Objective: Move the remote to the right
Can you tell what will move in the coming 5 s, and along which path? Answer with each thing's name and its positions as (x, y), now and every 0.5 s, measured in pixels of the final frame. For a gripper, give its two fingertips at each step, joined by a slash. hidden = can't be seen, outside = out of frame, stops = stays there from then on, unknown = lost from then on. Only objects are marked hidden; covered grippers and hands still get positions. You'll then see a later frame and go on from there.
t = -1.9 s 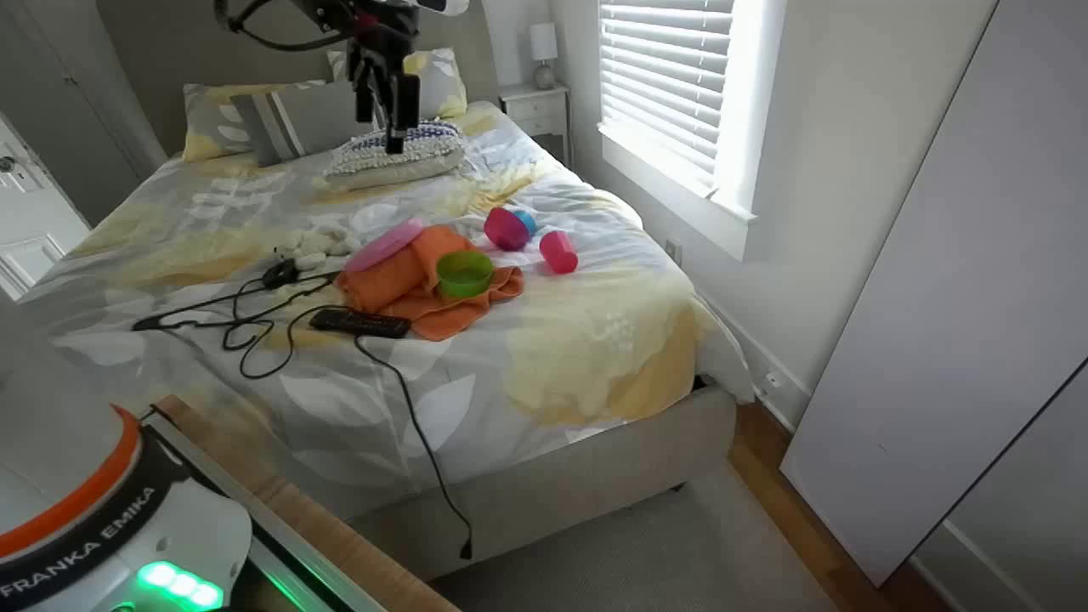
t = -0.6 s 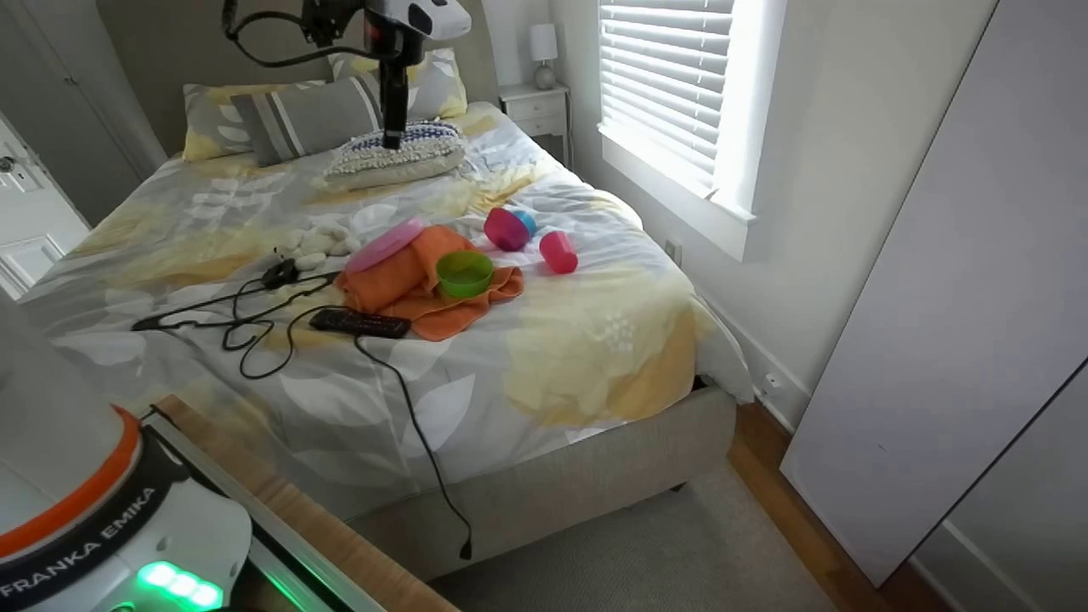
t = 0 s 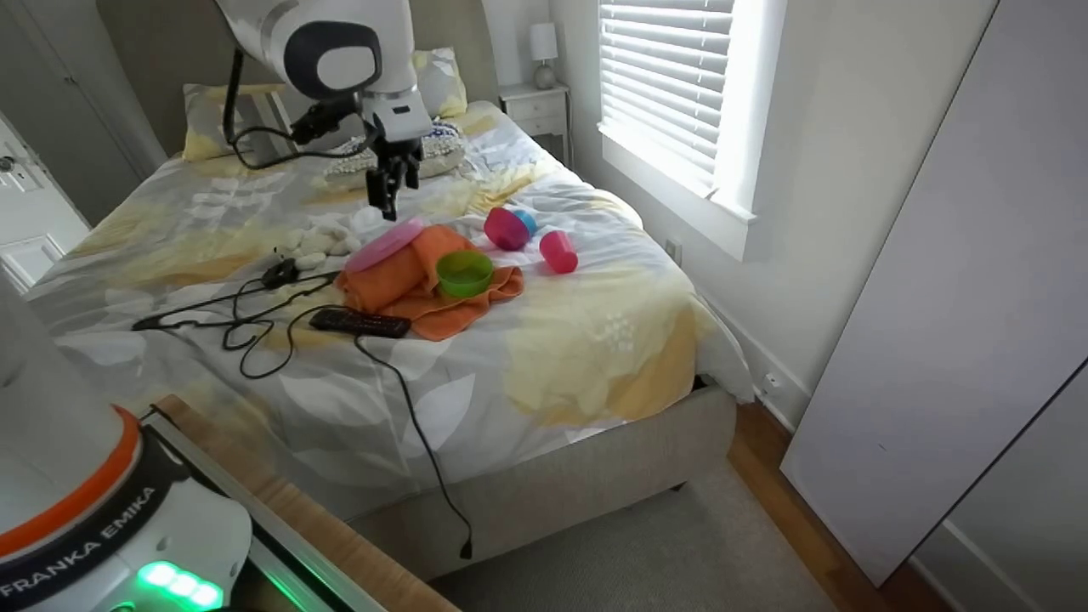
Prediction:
gripper: (392, 218)/(411, 189) (387, 292)/(418, 267) (387, 292)/(418, 266) (368, 297)/(391, 271) (380, 335)/(400, 309) (376, 337)/(388, 319) (370, 335)/(381, 319) (365, 299)/(379, 284) (356, 252)/(372, 238) (363, 292)/(384, 266) (380, 326)/(395, 297)

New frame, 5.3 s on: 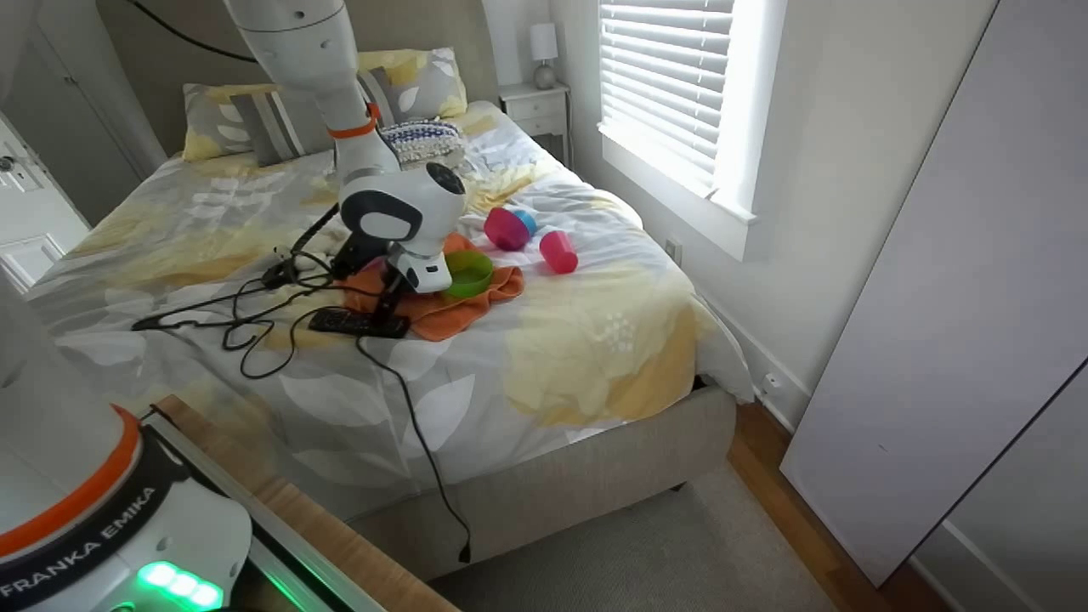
gripper: (374, 334)/(388, 305) (362, 343)/(377, 315) (371, 338)/(379, 321) (367, 332)/(377, 316) (342, 294)/(356, 280) (338, 266)/(355, 252) (329, 285)/(354, 261) (351, 314)/(374, 286) (362, 335)/(382, 307) (354, 339)/(372, 312) (355, 338)/(367, 322)

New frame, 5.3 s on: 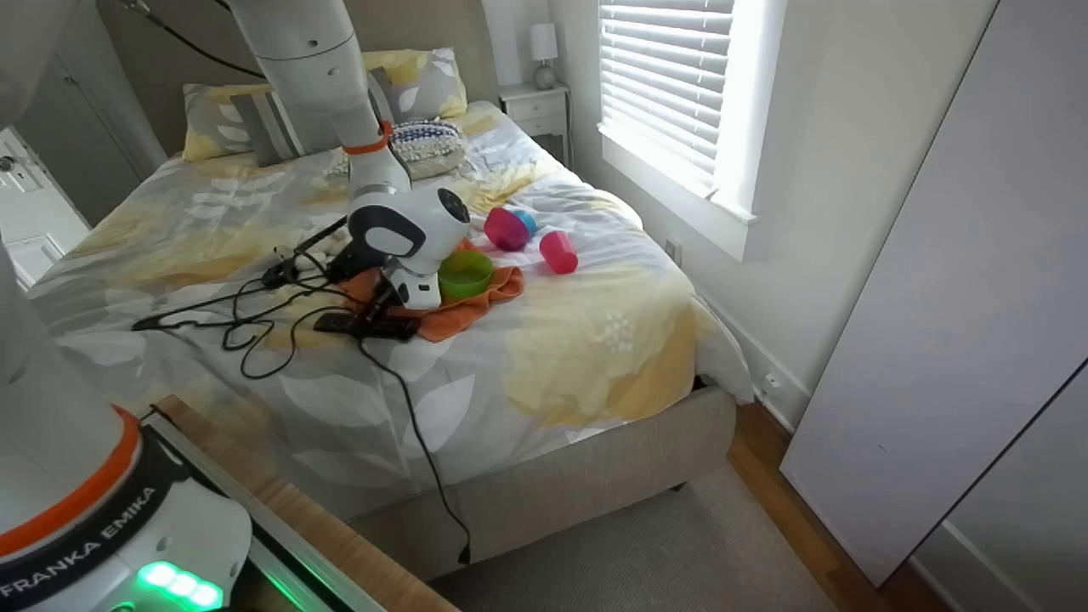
black remote control: (367, 325) (356, 293) (359, 245) (436, 158) (494, 133) (534, 162) (574, 192) (581, 199) (592, 203) (599, 222) (602, 238)
gripper: (355, 338)/(366, 322) (348, 309)/(359, 293) (337, 258)/(350, 243) (408, 156)/(426, 144) (491, 123)/(512, 113) (540, 167)/(562, 159) (567, 195)/(589, 186) (571, 202)/(593, 193) (579, 205)/(601, 195) (583, 221)/(604, 213) (588, 245)/(608, 238)

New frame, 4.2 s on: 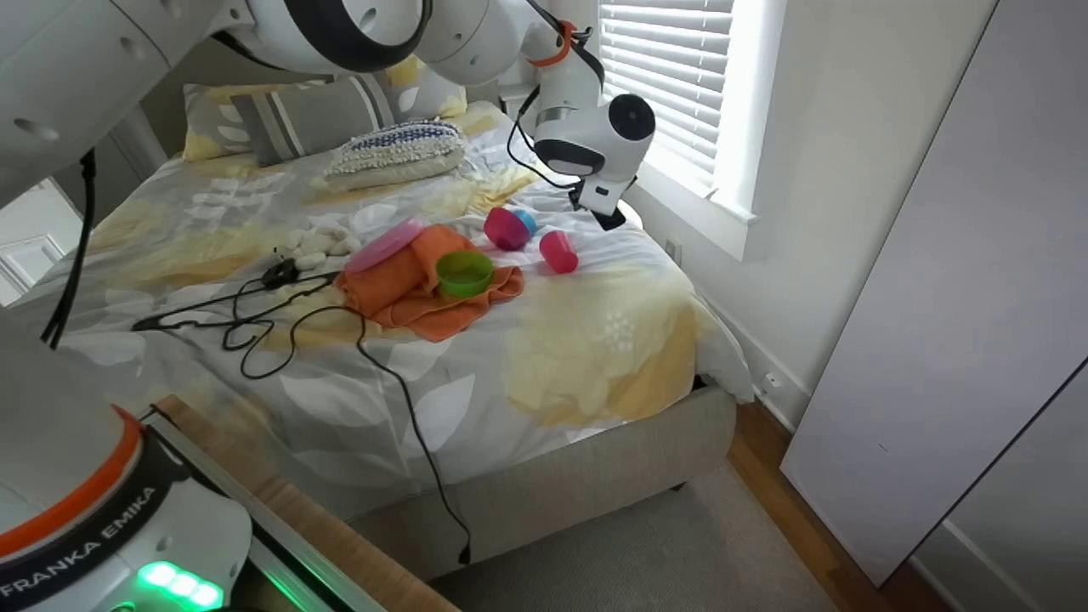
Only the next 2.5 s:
black remote control: (597, 207) (600, 231) (603, 242) (607, 251) stops
gripper: (584, 209)/(605, 200) (584, 231)/(604, 224) (585, 243)/(612, 233) (577, 213)/(608, 195) (559, 209)/(583, 188) (527, 233)/(543, 213)

